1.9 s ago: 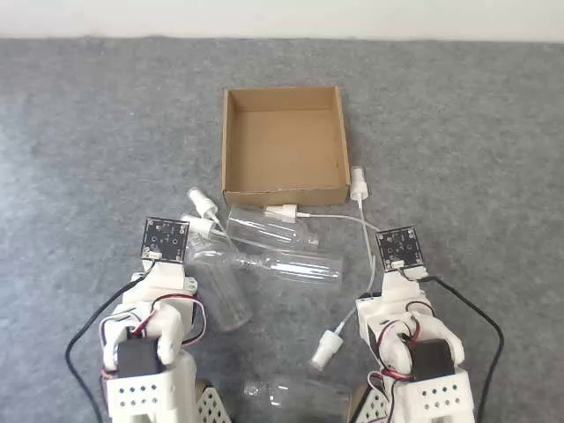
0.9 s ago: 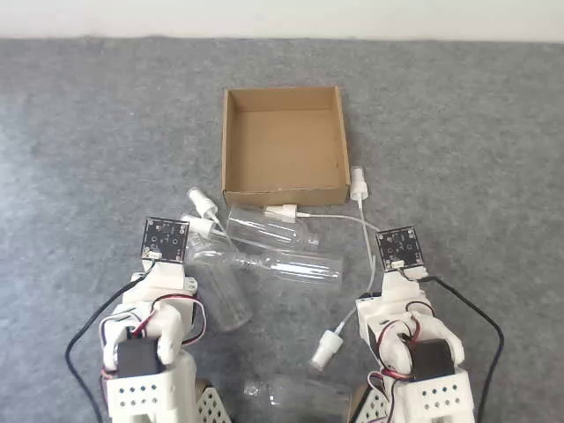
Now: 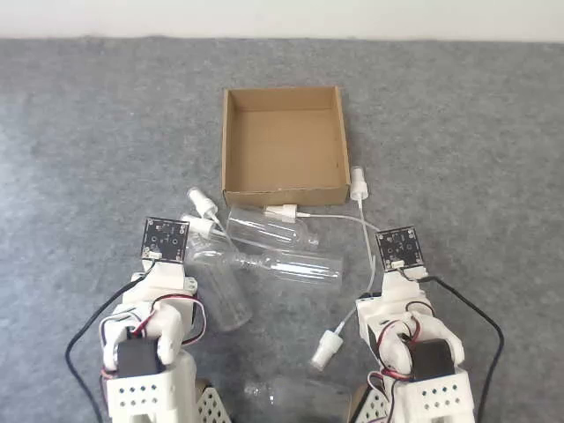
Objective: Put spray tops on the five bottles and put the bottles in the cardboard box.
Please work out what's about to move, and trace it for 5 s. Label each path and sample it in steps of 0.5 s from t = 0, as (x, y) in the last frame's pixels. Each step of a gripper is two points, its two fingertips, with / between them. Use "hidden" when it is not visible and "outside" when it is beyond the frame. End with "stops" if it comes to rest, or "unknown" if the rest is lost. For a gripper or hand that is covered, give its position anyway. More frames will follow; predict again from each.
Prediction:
clear plastic bottle: (295, 266) (295, 266) (295, 266) (295, 266) (295, 266) (295, 266) (295, 266) (295, 266) (295, 266) (297, 266) (308, 270)
right gripper: (384, 295)/(392, 293) (384, 295)/(392, 293) (387, 293)/(395, 292) (428, 251)/(438, 252) (443, 215)/(455, 216) (410, 210)/(424, 205) (349, 228)/(369, 214) (288, 246)/(315, 223) (282, 268)/(311, 239) (293, 284)/(317, 250) (305, 291)/(324, 256)

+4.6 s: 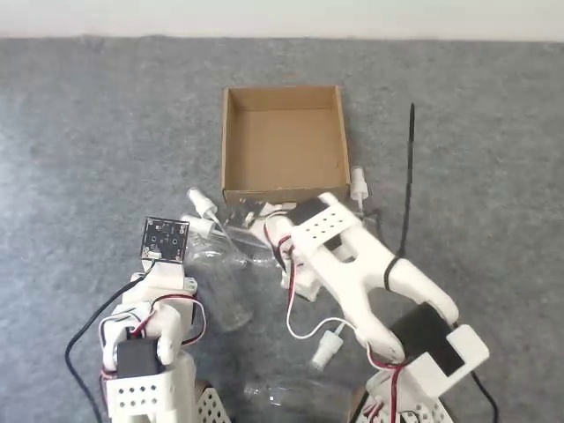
clear plastic bottle: (297, 266) (310, 271) (340, 269) (358, 271) (365, 275) (368, 284) (370, 284) (370, 278) (374, 270) (371, 263) (368, 260)
white spray top with tube: (342, 326) (344, 328) (345, 329) (349, 330) (356, 331) stops
right gripper: (295, 286)/(318, 252) (308, 292)/(325, 256) (334, 289)/(355, 255) (343, 287)/(370, 255) (340, 286)/(372, 256) (330, 286)/(362, 257) (332, 293)/(362, 262) (340, 303)/(368, 258) (342, 290)/(372, 245) (332, 274)/(368, 234) (330, 274)/(365, 234)

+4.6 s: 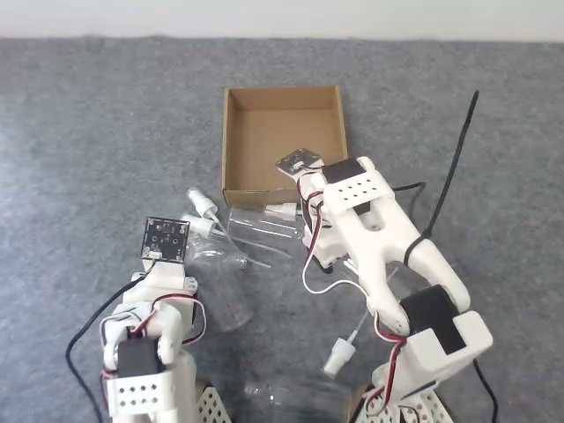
clear plastic bottle: (370, 262) (368, 260) (365, 257) (363, 256) hidden hidden hidden (455, 284) (455, 284) (450, 286) (447, 287)
clear plastic bottle: (220, 288) (220, 288) (220, 288) (220, 288) (220, 288) (220, 288) (220, 288) (193, 294) (169, 321) (162, 329) (160, 330)
left gripper: (174, 286)/(181, 286) (174, 286)/(181, 286) (174, 286)/(181, 286) (174, 286)/(181, 286) (174, 286)/(181, 286) (174, 286)/(181, 286) (174, 286)/(181, 286) (155, 251)/(162, 251) (135, 223)/(141, 223) (140, 209)/(148, 208) (151, 207)/(166, 202)
right gripper: (330, 271)/(367, 232) (330, 275)/(365, 234) (330, 278)/(363, 236) (334, 281)/(366, 239) (355, 279)/(386, 242) (375, 277)/(406, 246) (397, 270)/(439, 251) (417, 268)/(467, 263) (421, 268)/(471, 266) (417, 270)/(467, 267) (415, 271)/(465, 267)

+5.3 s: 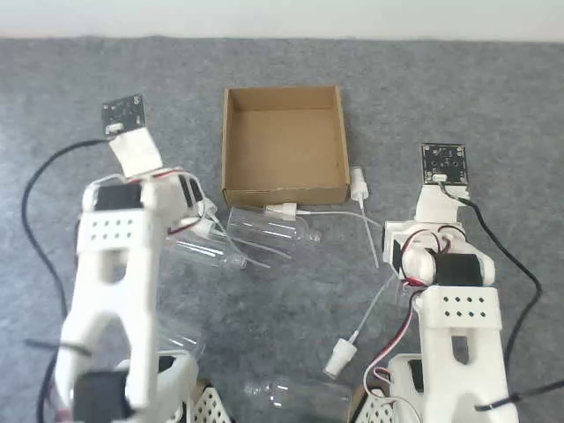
clear plastic bottle: (446, 287) (444, 288) (443, 289) (441, 290) (441, 290) (441, 290) (441, 290) (441, 284) (441, 279) (406, 264) (362, 248)
white spray top with tube: (219, 221) (219, 221) (219, 221) (219, 221) (214, 225) (212, 222) (190, 201) (192, 182) (194, 162) stops
left gripper: (159, 210)/(179, 201) (164, 210)/(187, 196) (170, 210)/(194, 191) (175, 210)/(202, 186) (182, 206)/(206, 186) (187, 199)/(200, 189) (167, 174)/(180, 167) (165, 146)/(181, 137) (163, 117)/(183, 106) (159, 118)/(182, 108) (154, 127)/(181, 118)
right gripper: (414, 271)/(464, 267) (413, 271)/(463, 268) (411, 272)/(461, 268) (410, 273)/(460, 269) (410, 273)/(460, 269) (410, 273)/(460, 269) (410, 273)/(460, 269) (409, 268)/(461, 264) (408, 262)/(462, 258) (374, 248)/(423, 240) (330, 232)/(375, 219)

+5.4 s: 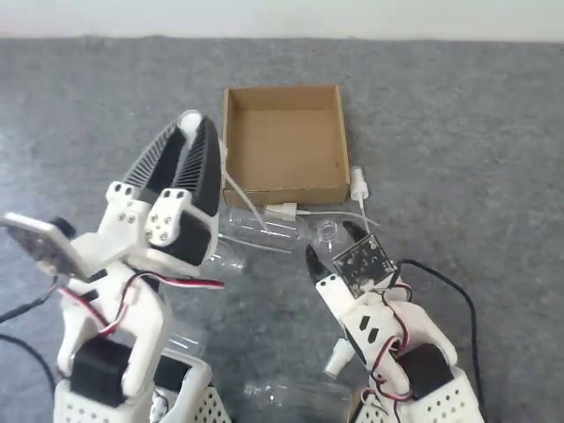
clear plastic bottle: (335, 256) (323, 260) (320, 262) (317, 264) (322, 260) (329, 257) (332, 255) (332, 255) (333, 254) (335, 253) (351, 243)
white spray top with tube: (218, 161) (242, 166) (270, 181) (281, 185) (300, 202) (308, 212) (314, 216) (325, 228) (328, 232) (330, 230) (347, 221)
clear plastic bottle: (160, 330) (160, 330) (160, 330) (160, 330) (158, 335) (154, 342) stops
left gripper: (177, 123)/(206, 116) (209, 124)/(237, 123) (246, 136)/(271, 138) (258, 141)/(283, 144) (288, 166)/(311, 172) (299, 177)/(321, 185) (302, 183)/(324, 191) (314, 201)/(336, 211) (316, 207)/(340, 220) (311, 212)/(341, 232) (303, 213)/(337, 233)
right gripper: (309, 246)/(345, 221) (297, 258)/(328, 229) (293, 261)/(323, 231) (290, 264)/(320, 233) (296, 260)/(326, 230) (302, 256)/(334, 228) (307, 252)/(341, 226) (308, 252)/(343, 225) (311, 253)/(346, 226) (313, 252)/(349, 225) (328, 239)/(365, 216)

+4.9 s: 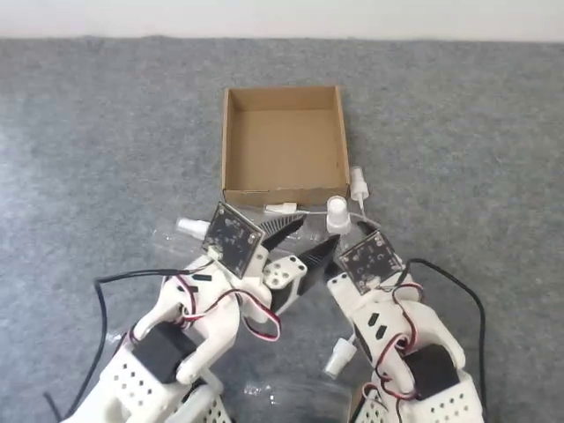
clear plastic bottle: (345, 248) (377, 226) (395, 205) (378, 193) (357, 189) (350, 188) (349, 186) (346, 183) (328, 164) (303, 137) (278, 115)
white spray top with tube: (339, 226) (377, 203) (402, 185) (387, 173) (366, 172) (368, 185) (372, 189) (365, 188) (340, 164) (307, 126) (278, 104)
clear plastic bottle: (152, 342) (152, 342) (152, 342) (152, 342) (152, 342) (152, 342) (147, 343) (129, 348) (116, 352) stops
left gripper: (306, 215)/(339, 235) (293, 206)/(326, 223) (300, 210)/(333, 230) (304, 208)/(338, 234) (300, 199)/(335, 230) (295, 192)/(330, 217) (267, 182)/(305, 196) (185, 177)/(211, 178) (133, 178)/(149, 172) (119, 179)/(135, 171) (107, 177)/(123, 169)
right gripper: (323, 247)/(358, 222) (350, 210)/(395, 193) (366, 181)/(422, 174) (349, 172)/(408, 165) (329, 175)/(386, 167) (330, 180)/(380, 168) (334, 180)/(379, 164) (327, 180)/(373, 161) (305, 161)/(351, 140) (277, 130)/(323, 111) (251, 115)/(295, 93)

